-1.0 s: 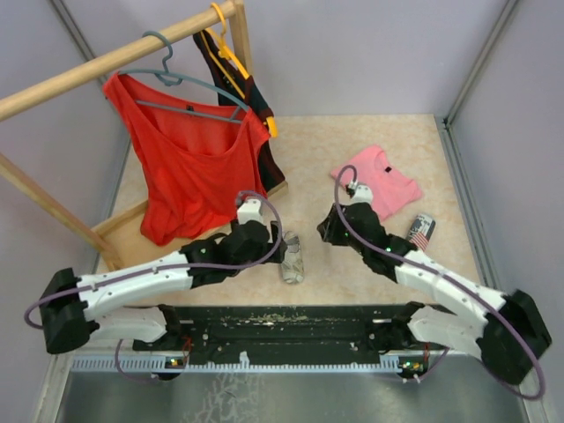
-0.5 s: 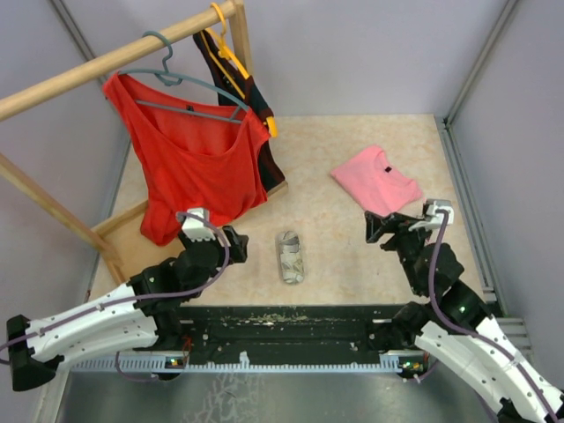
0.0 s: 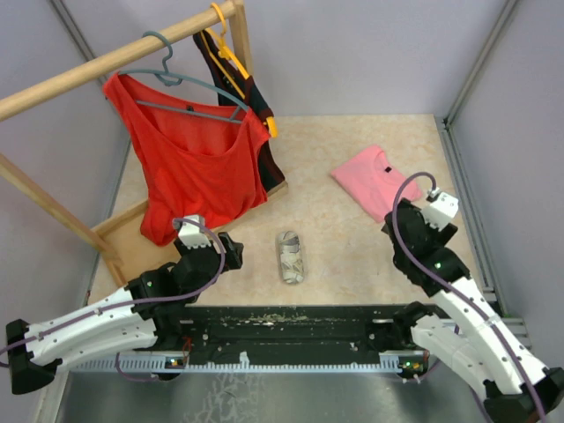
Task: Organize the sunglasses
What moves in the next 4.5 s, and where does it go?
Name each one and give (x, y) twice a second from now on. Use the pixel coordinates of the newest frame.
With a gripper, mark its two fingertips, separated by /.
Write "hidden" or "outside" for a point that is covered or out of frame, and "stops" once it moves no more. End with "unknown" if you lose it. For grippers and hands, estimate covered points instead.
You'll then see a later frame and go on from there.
flag-print sunglasses case: hidden (419, 237) (419, 237) (415, 232) (390, 228) (325, 250) stops
robot's right gripper: (400, 218)/(429, 234) (404, 226)/(434, 239) (406, 229)/(432, 242) (412, 230)/(428, 239) (373, 212)/(392, 216) (314, 248)/(333, 245) (318, 250)/(336, 248) (313, 249)/(337, 246) (312, 226)/(342, 219) (354, 212)/(386, 209)

